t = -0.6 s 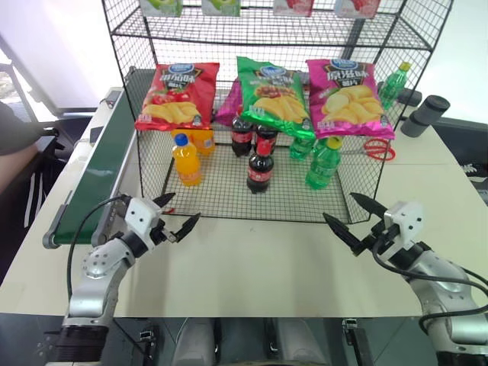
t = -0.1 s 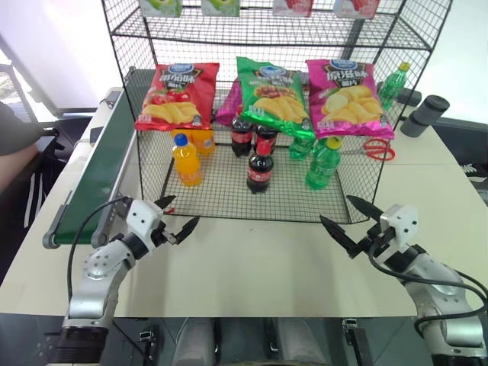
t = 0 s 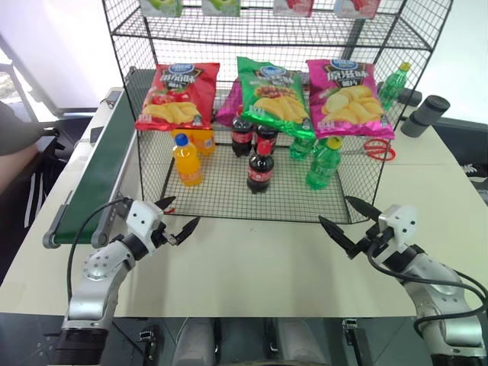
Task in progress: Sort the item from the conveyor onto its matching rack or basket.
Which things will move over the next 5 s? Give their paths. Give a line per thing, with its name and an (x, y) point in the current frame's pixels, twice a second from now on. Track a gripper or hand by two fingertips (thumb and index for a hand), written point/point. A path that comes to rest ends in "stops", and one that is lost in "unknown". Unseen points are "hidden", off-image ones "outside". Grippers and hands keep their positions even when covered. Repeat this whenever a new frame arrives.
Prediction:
cola bottle with red cap: (260, 167) (260, 167) (260, 167) (253, 174) (244, 182) (202, 161) (169, 117) (135, 72) (121, 72) (114, 84) (105, 100)
left gripper: (175, 196)/(201, 217) (175, 194)/(199, 215) (174, 193)/(198, 213) (174, 193)/(199, 212) (175, 192)/(200, 212) (159, 193)/(186, 210) (120, 195)/(151, 205) (80, 197)/(116, 199) (68, 194)/(106, 193) (63, 196)/(101, 192) (62, 194)/(100, 190)
right gripper: (318, 216)/(345, 196) (309, 214)/(335, 193) (300, 211)/(325, 189) (302, 212)/(326, 191) (304, 214)/(328, 193) (301, 216)/(324, 196) (295, 212)/(316, 191) (289, 209)/(309, 186) (284, 213)/(303, 188) (279, 221)/(296, 195) (275, 222)/(292, 195)
human hand: outside outside (37, 136)/(50, 124) (125, 190)/(146, 180) (194, 172)/(214, 168) (176, 135)/(195, 130) (146, 91)/(163, 86) (115, 48)/(131, 42) (70, 30)/(87, 21) outside outside

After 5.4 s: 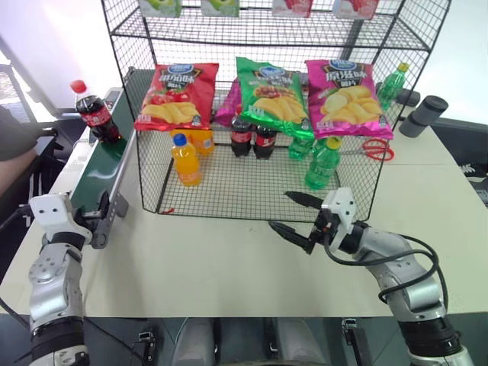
cola bottle with red cap: (96, 114) (85, 136) (74, 158) (56, 186) (43, 163) (169, 172) (245, 185) (252, 188) (259, 184) (269, 174) (265, 170)
left gripper: (69, 193)/(106, 190) (67, 194)/(105, 190) (66, 194)/(104, 190) (56, 191)/(88, 188) (48, 171)/(80, 169) (169, 181)/(194, 192) (239, 188)/(252, 216) (246, 190)/(261, 221) (230, 194)/(248, 224) (203, 200)/(223, 224) (200, 198)/(221, 221)
right gripper: (268, 221)/(284, 193) (259, 229)/(274, 198) (249, 236)/(264, 204) (248, 238)/(262, 205) (247, 238)/(262, 204) (241, 217)/(255, 185) (238, 206)/(255, 175) (240, 206)/(259, 182) (248, 198)/(268, 180) (259, 185)/(283, 171) (263, 185)/(286, 169)

